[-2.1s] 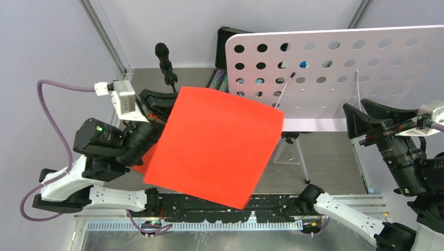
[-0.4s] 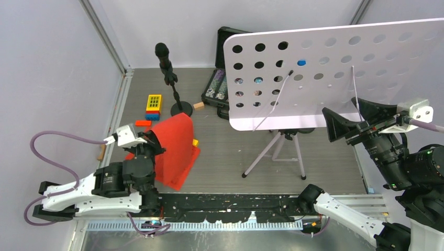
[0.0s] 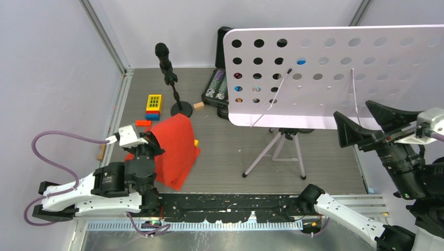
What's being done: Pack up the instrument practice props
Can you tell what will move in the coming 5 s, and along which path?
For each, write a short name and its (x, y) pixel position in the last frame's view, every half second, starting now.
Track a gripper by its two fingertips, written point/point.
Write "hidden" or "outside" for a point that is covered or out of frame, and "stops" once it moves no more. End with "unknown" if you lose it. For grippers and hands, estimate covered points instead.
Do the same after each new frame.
red sheet of music: (172, 147) (170, 146) (173, 144) (169, 143) (171, 143) (170, 142) (169, 140) (171, 141) (173, 141) (174, 137) (171, 144)
robot's left gripper: (154, 128)/(155, 128) (158, 123)/(158, 123) (153, 120)/(154, 120) (153, 120)/(154, 120) (154, 119)/(155, 119) (153, 118)/(153, 118) (152, 114)/(152, 114) (154, 113)/(154, 113) (153, 115)/(154, 115) (151, 116)/(152, 116) (132, 119)/(160, 117)
robot's right gripper: (336, 110)/(366, 99) (372, 119)/(405, 105) (300, 139)/(309, 106) (254, 160)/(254, 128) (233, 183)/(233, 147) (198, 214)/(202, 182) (176, 214)/(186, 190) (167, 180)/(185, 162) (173, 161)/(191, 148) (185, 152)/(193, 146) (195, 148)/(195, 148)

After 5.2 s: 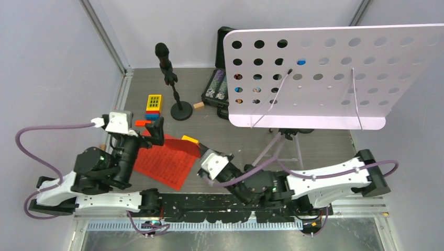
red sheet of music: (170, 146) (177, 154) (174, 168) (179, 175) (182, 174) (183, 169) (175, 157) (167, 145) (159, 147) (159, 155) (160, 159)
robot's left gripper: (135, 113)/(165, 117) (179, 134)/(193, 160) (205, 149)/(213, 178) (205, 156)/(211, 177) (213, 168)/(214, 171) (205, 163)/(206, 163) (179, 144)/(179, 144) (166, 140)/(167, 140) (163, 147)/(163, 147) (157, 149)/(170, 144) (145, 137)/(165, 132)
robot's right gripper: (199, 143)/(199, 143) (211, 153)/(211, 153) (213, 165)/(213, 165) (217, 165)/(217, 165) (217, 165)/(217, 165) (221, 173)/(229, 147) (222, 176)/(231, 151) (219, 178)/(228, 153) stops

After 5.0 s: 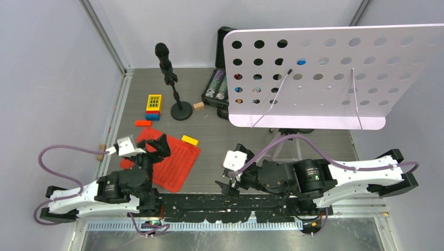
robot's left gripper: (146, 139)/(165, 133) (150, 115)/(180, 113) (144, 78)/(178, 85) (166, 61)/(200, 83) (187, 86)/(206, 119) (233, 123)/(244, 152) (241, 121)/(251, 148) (255, 121)/(267, 144) (253, 116)/(267, 137) (229, 132)/(239, 156) (225, 152)/(238, 171)
robot's right gripper: (217, 180)/(226, 155) (214, 185)/(221, 160) (208, 194)/(209, 169) (204, 156)/(216, 123) (230, 140)/(247, 108) (251, 162)/(260, 131) (252, 170)/(261, 142) (252, 175)/(261, 148) (264, 175)/(273, 150) (268, 175)/(277, 152) (271, 174)/(282, 153)

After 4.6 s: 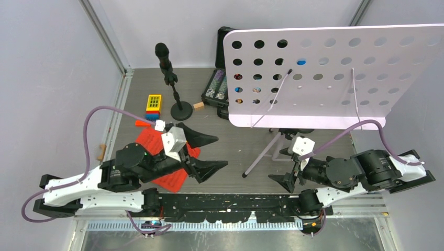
pink perforated music stand: (322, 83) (322, 83) (322, 83) (335, 75) (327, 81) stops
robot's left gripper: (221, 140)/(231, 162) (229, 148)/(243, 166) (242, 125)/(256, 140) (263, 115)/(275, 132) (255, 122)/(266, 138) (262, 110)/(270, 121) (276, 97)/(281, 110) (289, 104)/(291, 118) (298, 107)/(299, 122) (305, 109)/(305, 123) (305, 118)/(307, 130)
robot's right gripper: (269, 175)/(278, 152) (271, 173)/(282, 154) (274, 170)/(285, 155) (274, 174)/(284, 160) (270, 177)/(280, 163) (267, 186)/(276, 170) (263, 192)/(271, 175) (259, 195)/(267, 178) (256, 197)/(264, 180) stops

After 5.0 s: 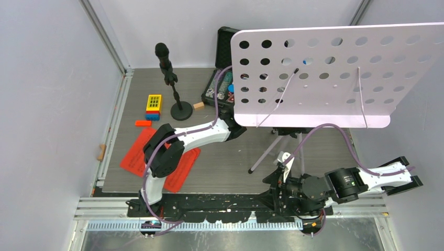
pink perforated music stand: (327, 81) (326, 82) (320, 80) (313, 78) (312, 78) (312, 77) (306, 70) (301, 69) (277, 75) (257, 81) (248, 85)
robot's left gripper: (305, 117)/(307, 129) (304, 119)/(306, 130) (297, 116)/(302, 126) (292, 112)/(298, 122) (290, 109)/(297, 122) (296, 106)/(302, 118) (296, 106)/(298, 110) (292, 108)/(294, 112) (269, 110)/(272, 114) (259, 115)/(262, 119) (251, 118)/(254, 122)
robot's right gripper: (254, 197)/(262, 181) (254, 197)/(263, 181) (254, 197)/(262, 181) (254, 197)/(262, 181) (253, 197)/(262, 181) (253, 198)/(262, 181) (254, 197)/(262, 181) (255, 190)/(265, 175) (262, 168)/(277, 156) (264, 155)/(279, 147) (257, 153)/(269, 149)

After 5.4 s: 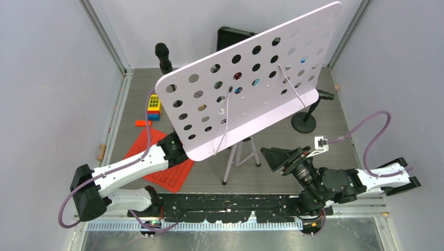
robot's right gripper: (261, 149)/(270, 148) (260, 145)/(261, 149) (255, 142)/(254, 148) (254, 135)/(251, 141) (250, 133)/(248, 138) (247, 134)/(246, 136) (245, 135)/(246, 136) (242, 135)/(245, 134) (243, 136)/(244, 134) (245, 135)/(245, 133) (238, 156)/(238, 143)

